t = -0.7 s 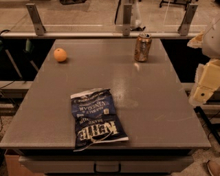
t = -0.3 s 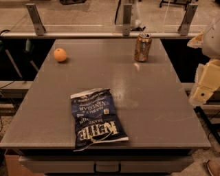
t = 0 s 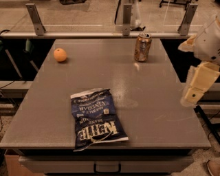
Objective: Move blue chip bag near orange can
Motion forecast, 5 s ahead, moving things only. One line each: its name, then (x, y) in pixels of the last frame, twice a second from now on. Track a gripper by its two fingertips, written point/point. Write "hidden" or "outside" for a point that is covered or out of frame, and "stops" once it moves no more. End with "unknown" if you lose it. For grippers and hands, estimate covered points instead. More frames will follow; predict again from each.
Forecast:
blue chip bag: (97, 119) (97, 119) (95, 121) (94, 123) (92, 126) (98, 108) (104, 91) (109, 80) (122, 75) (145, 66) (162, 59)
robot gripper: (186, 105)/(179, 48) (147, 117)/(139, 64) (128, 124)/(120, 77) (118, 129)/(111, 88) (108, 134)/(102, 99) (115, 114)/(111, 88) (122, 94)/(121, 76) (126, 81)/(127, 69) (139, 78)/(141, 65) (161, 71)/(163, 60) (175, 64)/(179, 55)

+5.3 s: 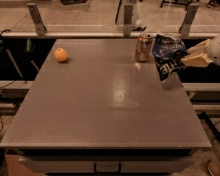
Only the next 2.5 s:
blue chip bag: (169, 55) (168, 55) (168, 56) (166, 56) (164, 56) (163, 59)
robot gripper: (181, 60)/(186, 52) (179, 60)/(184, 53) (177, 61)/(182, 54) (175, 61)/(180, 55) (173, 62)/(178, 56) (167, 67)/(184, 47)

